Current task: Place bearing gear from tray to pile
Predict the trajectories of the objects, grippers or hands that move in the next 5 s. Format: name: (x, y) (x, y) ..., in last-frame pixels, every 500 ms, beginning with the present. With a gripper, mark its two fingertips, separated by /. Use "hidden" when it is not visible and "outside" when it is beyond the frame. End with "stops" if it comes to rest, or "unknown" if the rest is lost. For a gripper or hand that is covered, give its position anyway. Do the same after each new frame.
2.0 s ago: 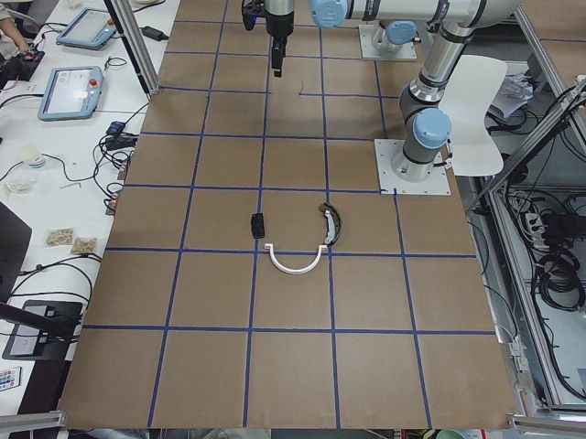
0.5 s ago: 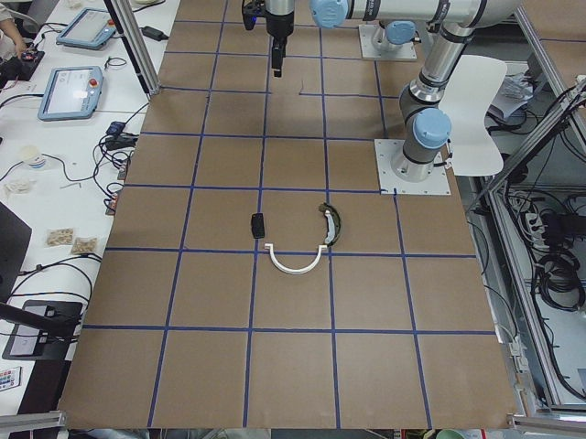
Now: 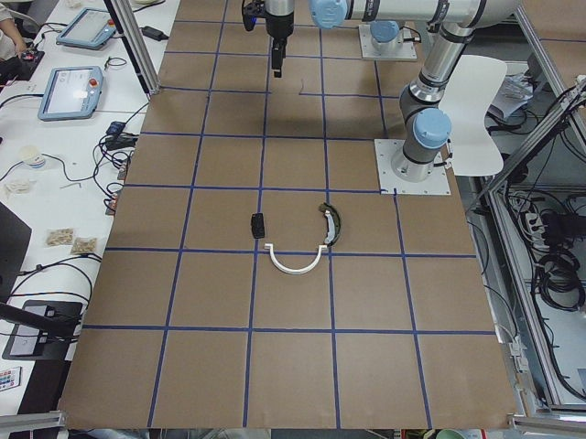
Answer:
robot's right gripper: outside outside outside outside outside outside outside outside outside (263, 7)/(260, 5) (269, 55)/(268, 52)

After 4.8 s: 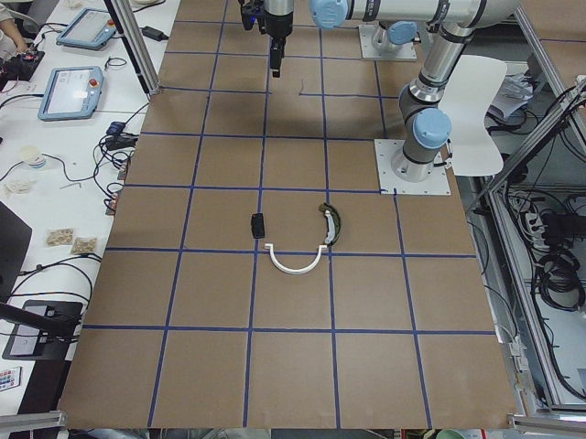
robot's left gripper: (277, 78)/(281, 60) (277, 78)/(281, 60) (277, 78)/(280, 60) (279, 79)/(283, 61) (281, 79)/(283, 63) (288, 90)/(288, 75) (286, 99)/(286, 85) (288, 104)/(288, 90) (286, 107)/(287, 93) (286, 106)/(287, 99) (283, 103)/(283, 99)
robot's right gripper: (264, 33)/(262, 31) (277, 81)/(277, 78) (285, 98)/(285, 94) (268, 77)/(268, 64) (257, 24)/(257, 13) outside outside outside outside stops

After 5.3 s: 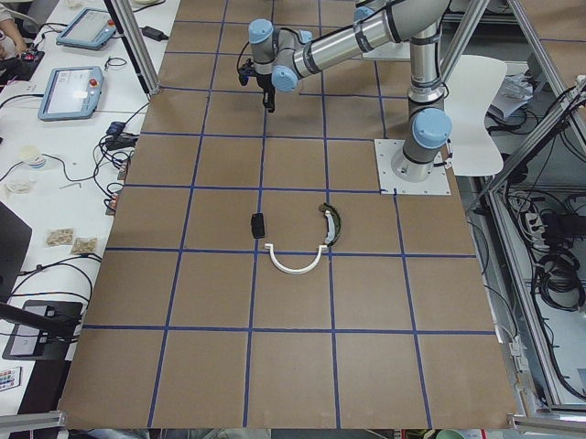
small black bearing gear: (271, 110) (274, 147) (276, 185) (278, 204) (280, 209) stops
small black bearing gear: hidden hidden hidden hidden (266, 70) (272, 82) (283, 100) (286, 105) stops
robot's left gripper: (272, 113)/(273, 109) (268, 161)/(270, 155) (280, 197)/(283, 191) (280, 207)/(282, 199) (273, 207)/(279, 183) (267, 185)/(272, 162) (265, 155)/(269, 134) (273, 118)/(274, 100) (285, 98)/(285, 83) (290, 107)/(289, 93) (288, 114)/(287, 100)
robot's right gripper: outside outside outside outside (260, 51)/(262, 48) (278, 94)/(281, 92) (283, 99)/(289, 93) (265, 73)/(275, 63) (264, 23)/(270, 12) outside outside

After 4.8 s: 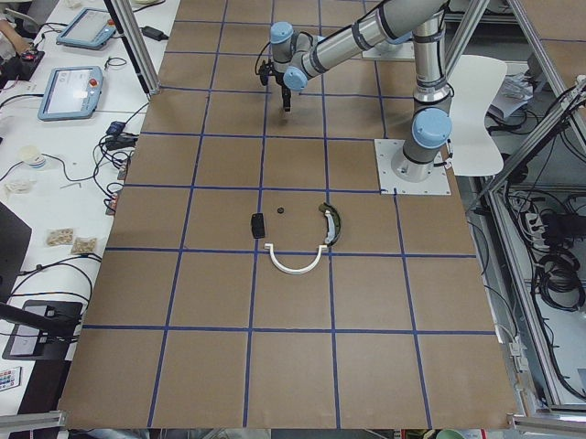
small black bearing gear: (286, 105) (281, 108) (276, 111) (273, 120) (272, 149) (271, 177) (272, 199) (274, 200) stops
robot's left gripper: (288, 112)/(287, 98) (288, 113)/(287, 103) (284, 108)/(284, 104) (272, 126)/(273, 122) (274, 167)/(275, 163) (273, 194)/(274, 189) (273, 203)/(274, 197) (275, 204)/(277, 199) (278, 203)/(279, 198) (278, 205)/(280, 197) (271, 189)/(274, 171)

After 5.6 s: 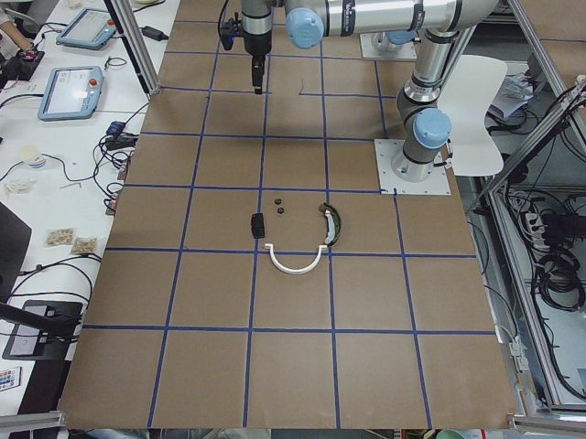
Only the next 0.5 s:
robot's left gripper: (259, 96)/(261, 78) (276, 73)/(278, 56)

